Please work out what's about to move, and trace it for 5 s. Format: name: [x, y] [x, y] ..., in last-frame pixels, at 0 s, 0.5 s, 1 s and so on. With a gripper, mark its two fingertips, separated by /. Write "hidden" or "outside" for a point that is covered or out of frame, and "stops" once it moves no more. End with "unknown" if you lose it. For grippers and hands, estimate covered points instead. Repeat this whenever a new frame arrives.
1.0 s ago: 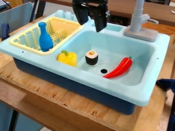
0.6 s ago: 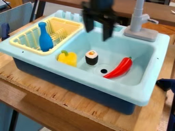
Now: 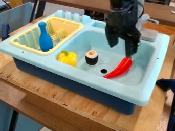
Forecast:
red chili pepper: [121, 69] [121, 69] [121, 69] [121, 69] [116, 62] [108, 63] [104, 63] [104, 66] [107, 67] stops
black robot gripper: [113, 46]/[130, 57] [111, 63]/[126, 72] [113, 68]/[126, 76] [116, 70]/[124, 76] [111, 63]/[119, 68] [103, 64]/[111, 69] [100, 63]/[108, 69] [99, 67]/[108, 72] [99, 65]/[112, 72] [101, 53]/[115, 62] [95, 29]/[111, 40]

